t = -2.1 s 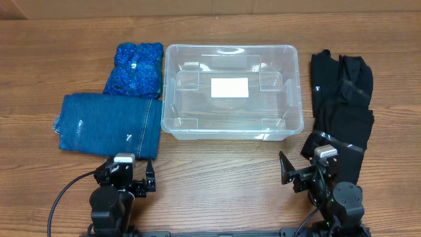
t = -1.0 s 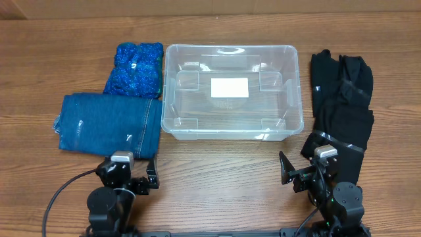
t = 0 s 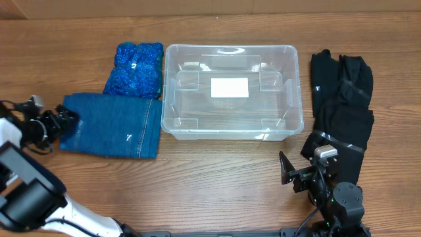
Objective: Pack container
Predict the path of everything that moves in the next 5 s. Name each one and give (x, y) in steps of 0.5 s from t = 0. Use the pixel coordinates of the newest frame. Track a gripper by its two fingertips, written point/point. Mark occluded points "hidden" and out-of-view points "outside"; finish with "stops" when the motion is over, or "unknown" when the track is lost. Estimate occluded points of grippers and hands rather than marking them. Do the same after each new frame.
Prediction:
folded blue jeans: (109, 125) (128, 104) (188, 63) (241, 92) (237, 96) stops
blue sequin garment: (135, 70) (137, 68) (134, 70) (134, 70) (135, 70) (147, 69) (210, 70) (208, 82) (206, 91) stops
left gripper: (71, 113)/(75, 121) (95, 89)/(93, 98) (156, 42)/(152, 58) (204, 64)/(201, 75) (116, 52)/(125, 65) (138, 60)/(136, 66) (205, 49)/(202, 63) (157, 51)/(160, 66) (121, 51)/(128, 68) stops
right gripper: (281, 151)/(316, 146) (281, 151)/(316, 146) (281, 151)/(316, 146) (281, 151)/(316, 146) (281, 151)/(316, 146) (281, 151)/(316, 146) (281, 151)/(316, 146) (280, 152)/(315, 147) (282, 142)/(311, 144) (295, 109)/(303, 134) (352, 123)/(361, 152)

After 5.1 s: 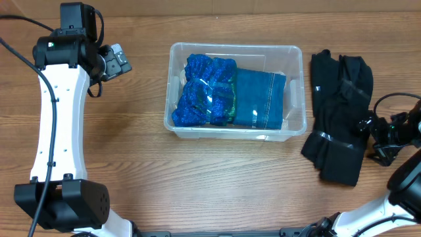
folded black garment: (339, 141) (341, 129) (259, 82) (262, 95) stops
folded black garment: (353, 88) (353, 88) (353, 88) (352, 88) (351, 88) (321, 85) (246, 88) (258, 91) stops
folded black garment: (327, 86) (327, 86) (327, 86) (327, 86) (327, 86) (320, 82) (320, 82) (320, 82) (318, 82) (326, 67) (233, 88)
right gripper: (360, 124)/(368, 155) (359, 120)/(361, 129) (274, 71)/(273, 82) (325, 59)/(327, 75) (353, 86)/(357, 100) (329, 78)/(331, 87) (259, 76)/(259, 90) (305, 64)/(313, 82) (323, 72)/(326, 83) (341, 62)/(341, 71) (240, 77)/(240, 92)

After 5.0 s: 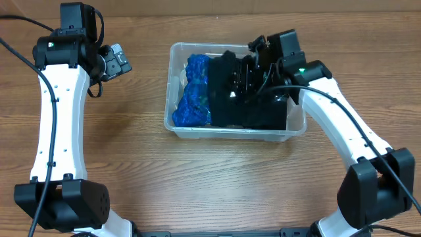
left gripper: (121, 51)/(128, 68) (121, 51)/(128, 68) (121, 51)/(128, 68) (121, 51)/(128, 68) (121, 51)/(128, 68) (121, 51)/(128, 68) (130, 54)/(137, 73) (107, 94)/(137, 101) (88, 146)/(138, 137) (105, 157)/(150, 149) (105, 157)/(150, 149)
right gripper: (234, 78)/(234, 93) (241, 80)/(241, 98) (271, 90)/(285, 106) (322, 112)/(362, 121) (301, 148)/(335, 153) (298, 149)/(332, 153) stops

